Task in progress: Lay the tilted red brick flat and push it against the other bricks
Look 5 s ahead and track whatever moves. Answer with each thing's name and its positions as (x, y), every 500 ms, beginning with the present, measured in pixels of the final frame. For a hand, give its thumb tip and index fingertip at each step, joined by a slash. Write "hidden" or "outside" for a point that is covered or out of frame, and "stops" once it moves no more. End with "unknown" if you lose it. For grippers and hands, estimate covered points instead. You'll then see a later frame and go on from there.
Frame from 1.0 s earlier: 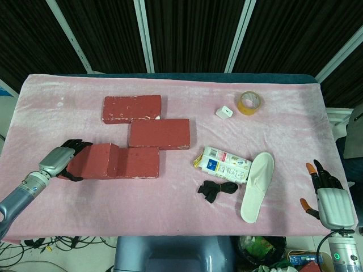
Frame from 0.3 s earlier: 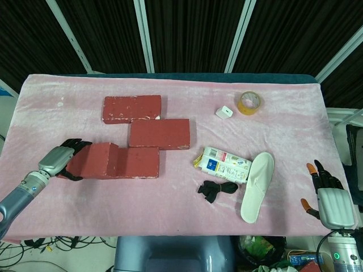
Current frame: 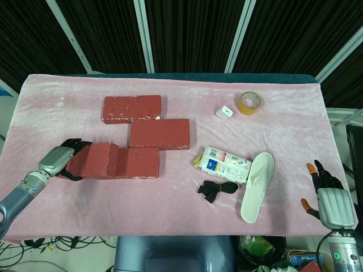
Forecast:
red brick: (87, 161) (79, 144) (87, 128) (92, 128) (95, 129) (96, 130) (96, 130) (97, 133) (98, 132) stops
left robot hand: (83, 178)/(92, 143) (74, 163)/(83, 126) (82, 144)/(91, 108) (88, 143)/(98, 109) (90, 143)/(99, 110) (92, 144)/(101, 112) (92, 144)/(102, 112) (92, 147)/(103, 115) (94, 147)/(104, 115) (96, 147)/(105, 115) (97, 149)/(106, 116)

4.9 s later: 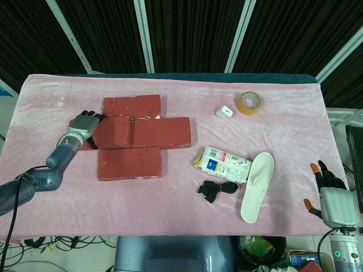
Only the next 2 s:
left robot hand: (97, 148)/(106, 116) (97, 149)/(106, 116) (96, 148)/(105, 115) (87, 146)/(94, 108) (61, 152)/(62, 109)

